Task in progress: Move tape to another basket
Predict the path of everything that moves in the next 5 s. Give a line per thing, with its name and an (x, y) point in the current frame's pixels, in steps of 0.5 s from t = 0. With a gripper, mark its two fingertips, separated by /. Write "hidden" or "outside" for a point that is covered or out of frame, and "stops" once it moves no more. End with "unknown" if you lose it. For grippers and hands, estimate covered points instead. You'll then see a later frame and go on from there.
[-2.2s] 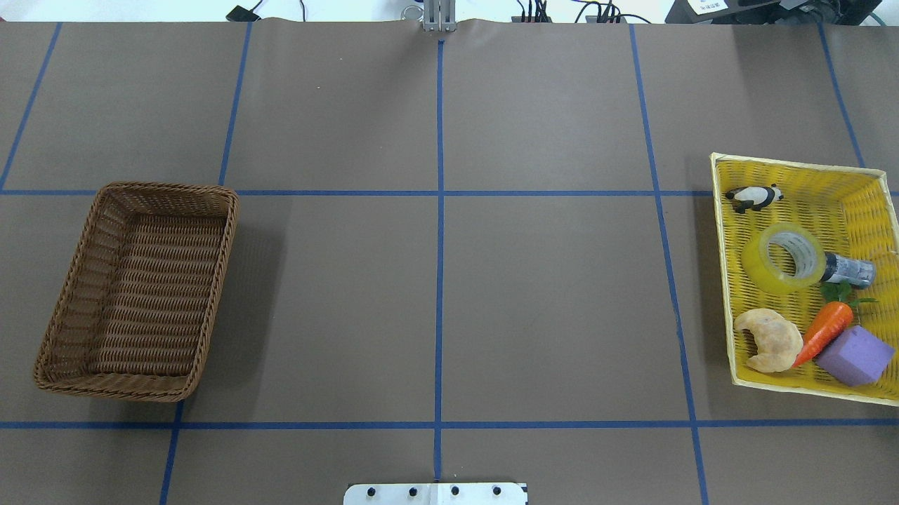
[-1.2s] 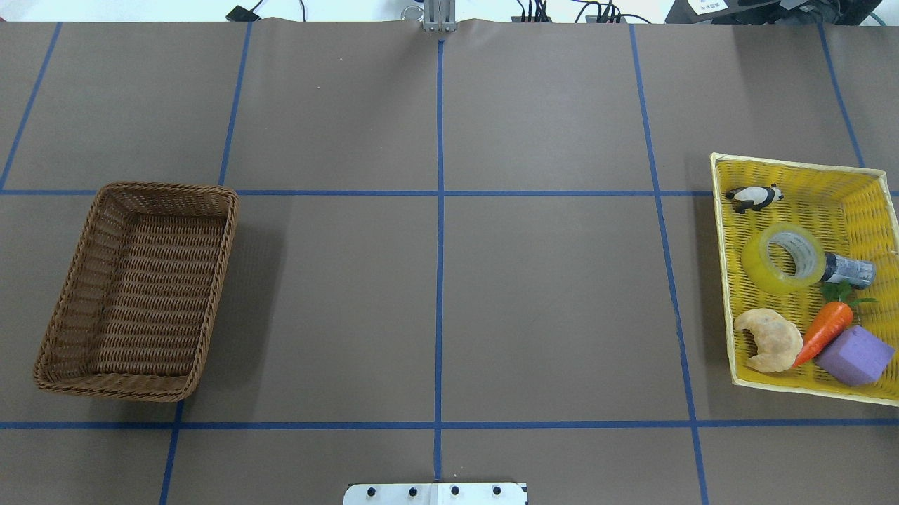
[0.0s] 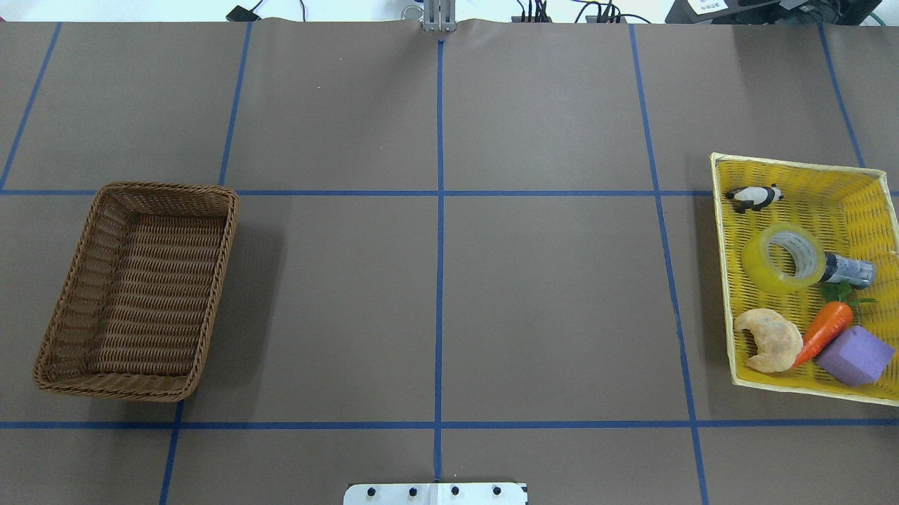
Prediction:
yellow tape roll: (784, 258) (784, 258) (784, 258) (784, 258) (784, 258) (784, 258) (784, 258) (784, 258) (783, 257) (781, 254) (776, 240)
robot's right gripper: outside outside outside outside (891, 197)/outside (822, 228)/(852, 200) (793, 232)/(820, 204) (785, 242)/(812, 215) (784, 251)/(808, 227) (790, 245)/(796, 239) (788, 232)/(794, 226)

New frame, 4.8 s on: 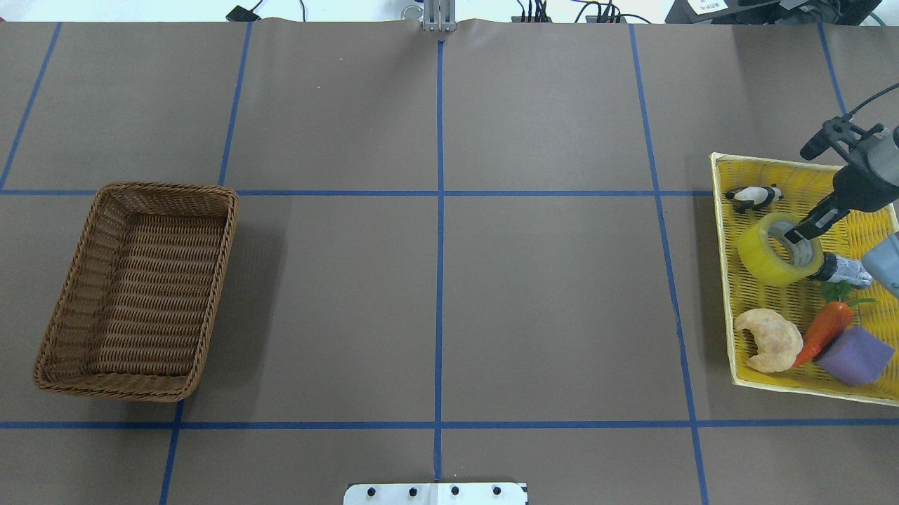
yellow tape roll: (780, 250) (765, 219) (713, 161) (649, 130) (579, 146) (523, 173) (474, 199) (436, 218) (423, 227) (417, 232) (413, 237)
robot's left gripper: outside outside outside outside outside (98, 116)/(116, 73) (231, 150)/(251, 100) (316, 165)/(335, 109) (349, 173)/(356, 105) (357, 187)/(358, 113) (369, 210)/(369, 131)
robot's right gripper: (789, 239)/(794, 233) (777, 213)/(783, 207) (726, 157)/(734, 153) (669, 131)/(679, 130) (594, 149)/(602, 152) (537, 183)/(544, 187) (485, 211)/(492, 216) (453, 229)/(460, 234) (434, 239)/(441, 244) (429, 246)/(435, 251) (430, 248)/(435, 254)

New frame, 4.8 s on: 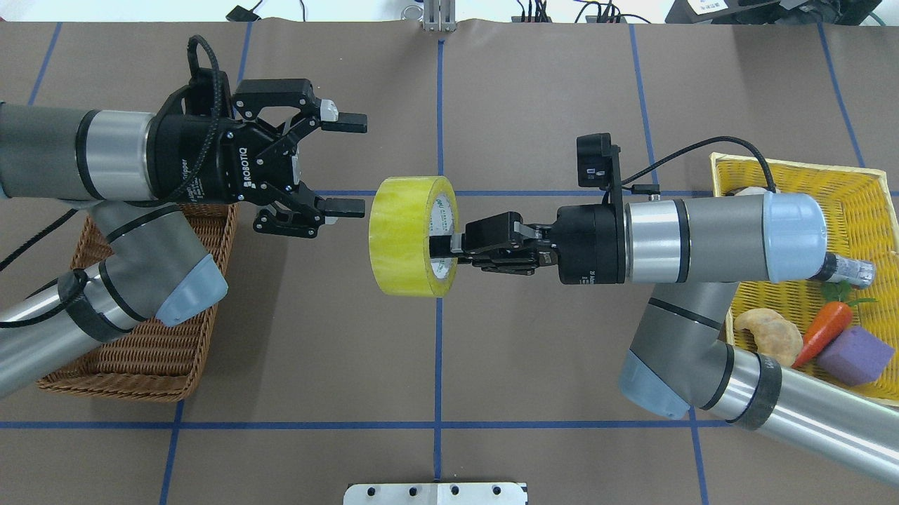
yellow tape roll: (413, 236) (413, 240) (413, 244) (411, 245) (406, 251) (400, 257) (399, 257) (369, 210) (295, 148) (184, 149) (115, 206)
robot's left gripper: (365, 203)/(366, 126) (387, 227)/(387, 146) (399, 238)/(398, 158) (408, 242)/(408, 172) (415, 231)/(416, 188) (417, 221)/(418, 201) (416, 222)/(417, 203) (394, 187)/(394, 168) (319, 106)/(322, 91) (199, 131)/(207, 123) (132, 195)/(143, 191)
robot's right gripper: (429, 247)/(435, 252) (429, 251)/(435, 256) (429, 255)/(435, 260) (427, 255)/(433, 260) (426, 255)/(432, 260) (424, 250)/(439, 265) (443, 244)/(465, 268) (540, 174)/(562, 198) (659, 86)/(691, 104) (753, 70)/(797, 73) (830, 111)/(884, 96)

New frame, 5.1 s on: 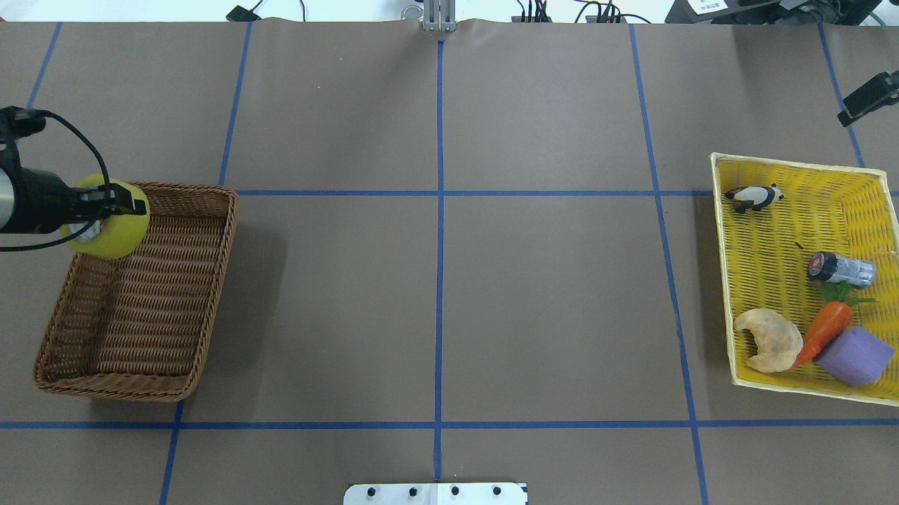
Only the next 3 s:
yellow tape roll: (107, 217) (133, 250) (153, 275) stops
robot's left gripper: (131, 208)/(143, 205) (143, 251)/(156, 249) (139, 269)/(176, 263) (57, 237)/(119, 239) outside outside outside
robot's right gripper: (842, 121)/(896, 104) (868, 153)/outside (875, 167)/outside (884, 175)/outside outside outside outside

